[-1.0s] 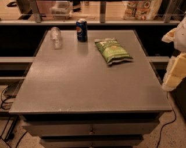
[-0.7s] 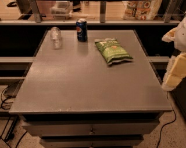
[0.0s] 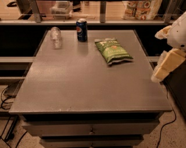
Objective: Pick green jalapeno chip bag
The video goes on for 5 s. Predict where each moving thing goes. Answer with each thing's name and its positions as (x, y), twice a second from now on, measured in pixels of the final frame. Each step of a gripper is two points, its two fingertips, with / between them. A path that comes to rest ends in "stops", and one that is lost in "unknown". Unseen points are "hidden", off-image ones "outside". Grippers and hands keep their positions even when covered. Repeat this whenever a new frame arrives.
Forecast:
green jalapeno chip bag: (113, 51) (113, 51) (113, 51) (113, 51) (113, 51) (113, 51) (113, 51) (113, 50) (112, 49) (113, 47) (115, 44)
robot gripper: (155, 80)/(155, 72) (145, 71)/(146, 64) (144, 69)/(145, 62) (132, 63)/(134, 56) (121, 60)/(122, 53) (114, 61)/(115, 54) (111, 62)/(113, 55) (110, 62)/(112, 56) (112, 58)/(113, 54) (115, 54)/(115, 52) (116, 50)/(117, 48)

